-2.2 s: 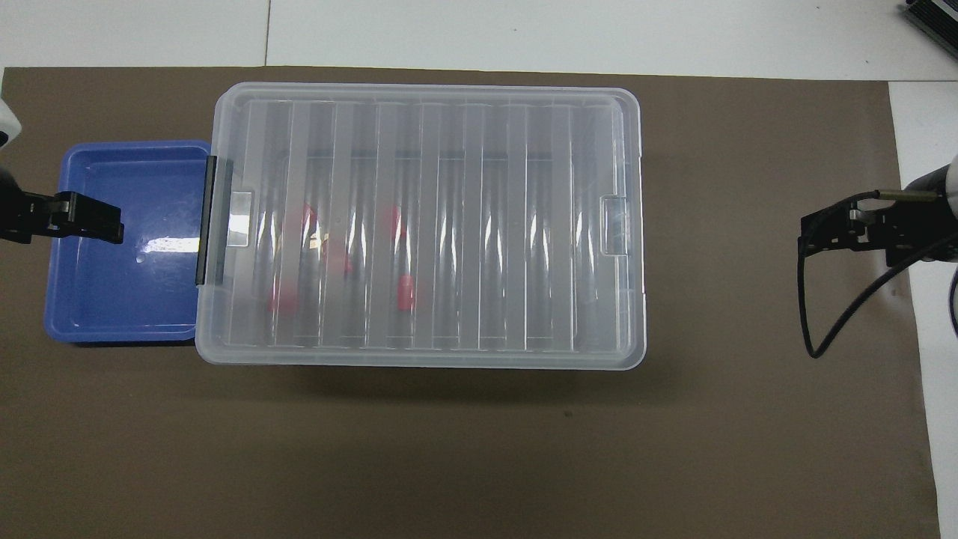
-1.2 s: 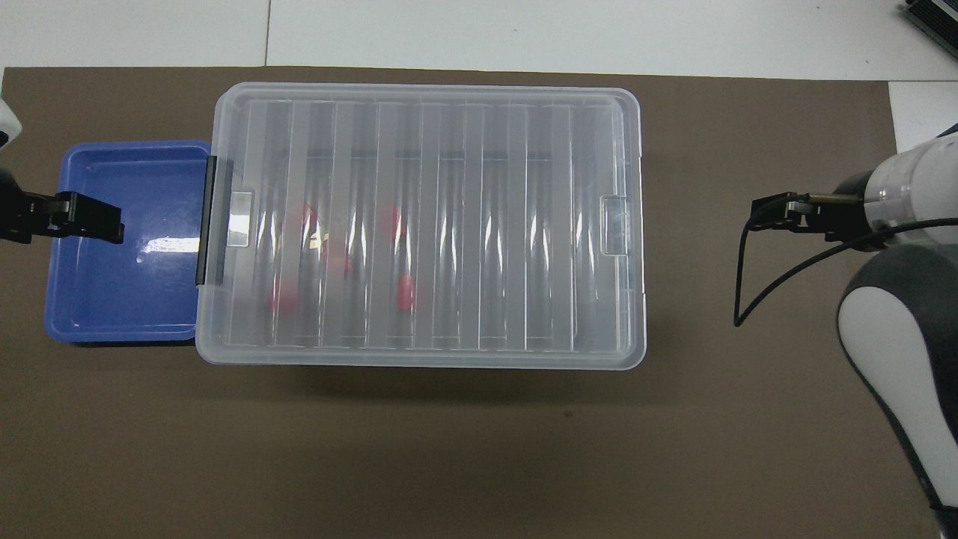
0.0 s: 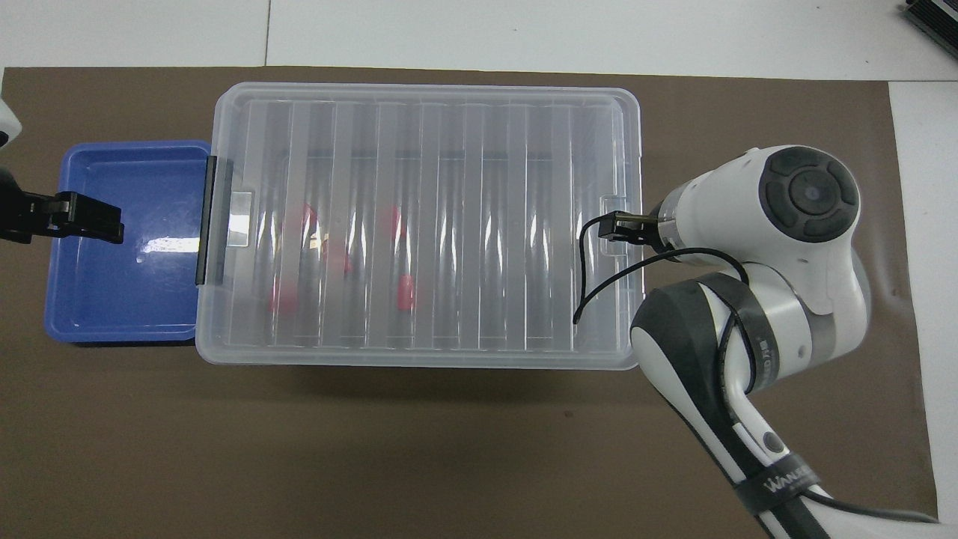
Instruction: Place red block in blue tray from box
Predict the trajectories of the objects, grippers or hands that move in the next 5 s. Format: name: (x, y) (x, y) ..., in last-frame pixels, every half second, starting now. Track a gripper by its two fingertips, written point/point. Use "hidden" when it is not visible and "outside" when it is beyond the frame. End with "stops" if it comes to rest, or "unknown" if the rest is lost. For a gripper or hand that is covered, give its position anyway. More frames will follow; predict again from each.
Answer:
clear plastic box lid: (425, 225) (467, 225) (520, 225) (566, 225) (580, 224) (589, 224) stops
red block: (338, 259) (338, 259) (338, 259) (338, 259) (338, 259) (338, 259) (338, 259) (338, 259) (332, 262) (298, 255) (167, 249)
robot's left gripper: (114, 232)/(27, 233) (114, 232)/(27, 233) (114, 240)/(27, 241) (101, 246)/(18, 254) (167, 229)/(95, 244) (308, 186)/(252, 216) (358, 211)/(309, 233) (358, 232)/(310, 252) (345, 246)/(327, 253) (308, 240)/(288, 249) (180, 238)/(153, 245)
robot's right gripper: (671, 243)/(613, 234) (705, 242)/(666, 240) (759, 233)/(721, 236) (803, 231)/(765, 237) (820, 233)/(781, 240) (839, 222)/(776, 234) (842, 212)/(771, 217) (883, 218)/(803, 207) (907, 249)/(823, 237) (908, 255)/(825, 243) (904, 261)/(822, 249)

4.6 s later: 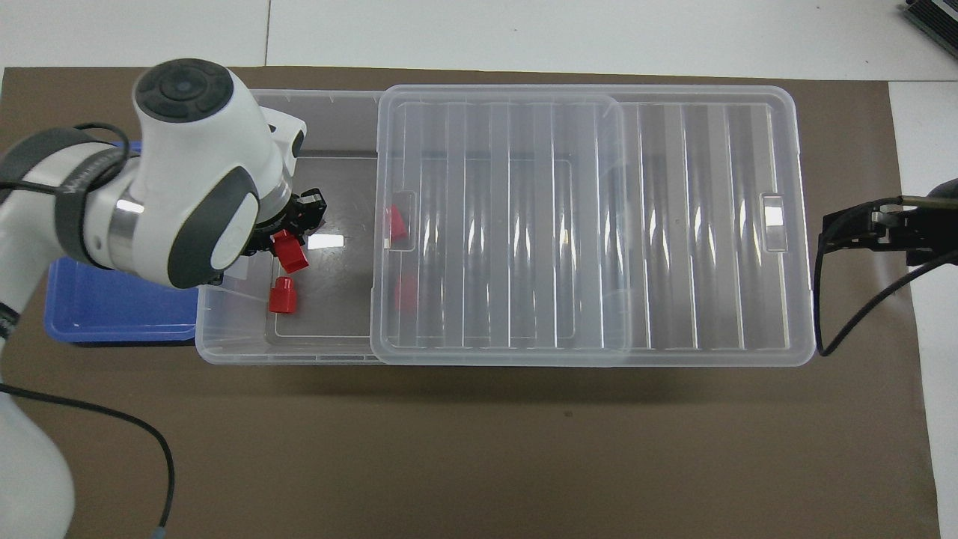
clear plastic box lid: (590, 225) (590, 225) (590, 225) (590, 225) (590, 225) (586, 225) (551, 226) (495, 226) (451, 226) (431, 225) (424, 225)
red block: (289, 252) (147, 249) (130, 262) (131, 269) (146, 271) (157, 273) stops
robot's left gripper: (297, 238)/(276, 248) (159, 236)/(132, 242) (120, 244)/(97, 246) (138, 254)/(117, 254) (158, 257)/(138, 257) (169, 262)/(149, 264) (169, 262)/(149, 263) (181, 257)/(128, 261) (148, 243)/(87, 246) (118, 260)/(47, 262) (110, 272)/(31, 270)
robot's right gripper: (907, 256)/(824, 244) (901, 258)/(823, 247) (861, 234)/(847, 232) (848, 223)/(847, 222) (825, 225)/(825, 225) (805, 229)/(804, 229) (762, 230)/(761, 230) (704, 238)/(703, 238) (667, 247)/(666, 247) (648, 253)/(647, 253) (652, 249)/(651, 249)

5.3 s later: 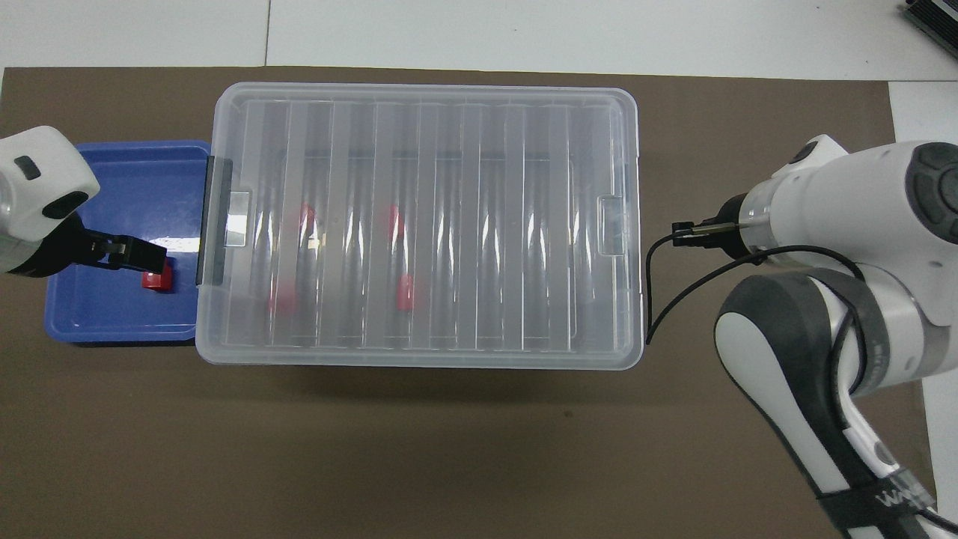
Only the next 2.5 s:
robot's left gripper: (156, 262)/(78, 254) (156, 257)/(78, 249) (145, 250)/(66, 246) (144, 247)/(64, 245) (144, 239)/(65, 238) (147, 235)/(69, 234)
robot's right gripper: (689, 238)/(689, 238) (790, 248)/(768, 247) (885, 246)/(807, 235) (904, 257)/(821, 246) (901, 261)/(818, 252) (901, 263)/(818, 254)

